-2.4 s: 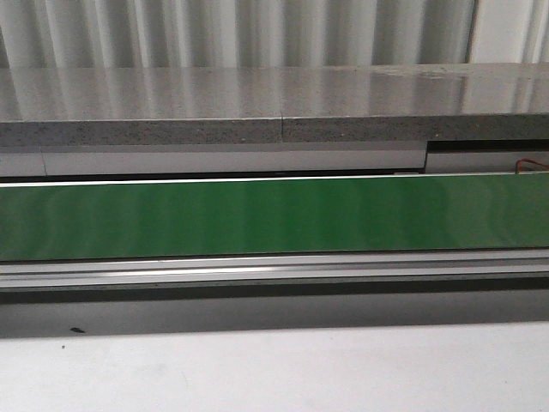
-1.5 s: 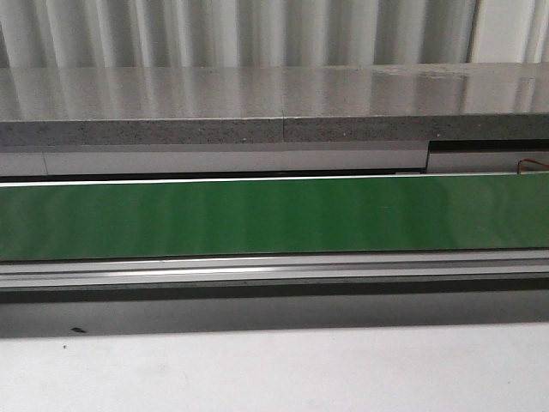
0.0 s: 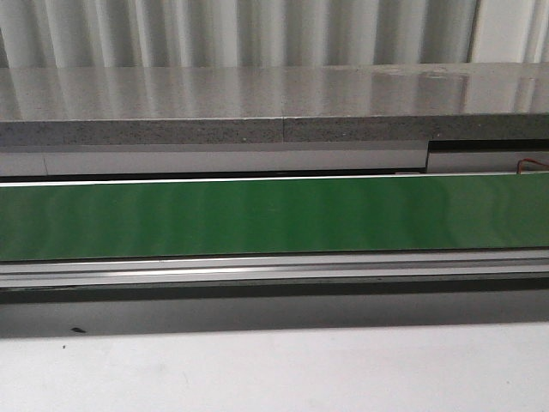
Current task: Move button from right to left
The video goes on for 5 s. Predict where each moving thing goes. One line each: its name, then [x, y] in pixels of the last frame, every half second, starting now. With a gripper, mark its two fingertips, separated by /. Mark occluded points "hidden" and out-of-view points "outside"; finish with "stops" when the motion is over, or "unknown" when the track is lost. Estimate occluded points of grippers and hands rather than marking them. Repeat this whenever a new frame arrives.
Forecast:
push button with yellow cap and blue base: hidden hidden hidden hidden hidden hidden hidden hidden [541, 181] [523, 188] [492, 191]

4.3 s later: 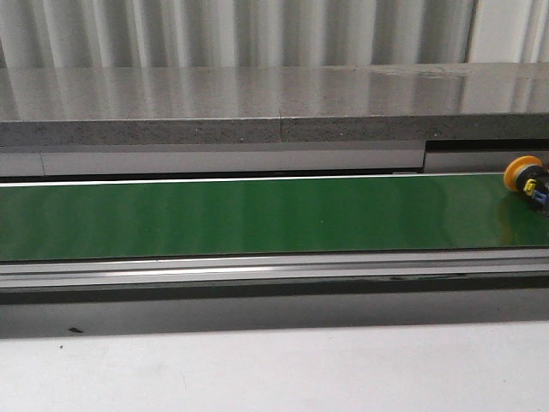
push button with yellow cap and blue base: [535, 187] [504, 190] [474, 193] [436, 194] [396, 195] [356, 196] [318, 197] [280, 198] [241, 199] [200, 201] [159, 202]
robot's left gripper: outside outside outside outside outside outside outside outside/[14, 89] [119, 183]/[201, 158] [156, 231]/[234, 214] [147, 253]/[221, 243]

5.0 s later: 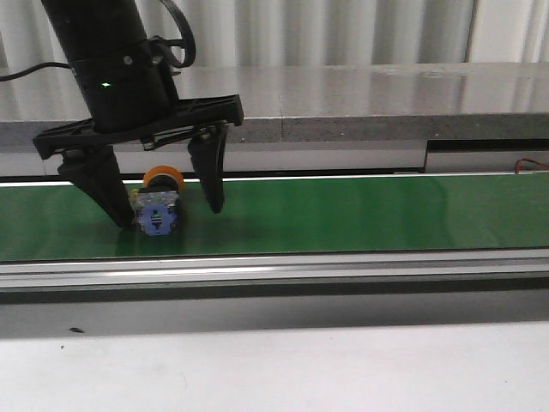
push button with yellow cap and blue base: [158, 202] [127, 158] hidden hidden hidden hidden hidden hidden hidden hidden hidden
robot's left gripper: [146, 252]/[220, 242] [140, 233]/[175, 230] outside/[17, 151] outside outside outside outside outside outside outside outside

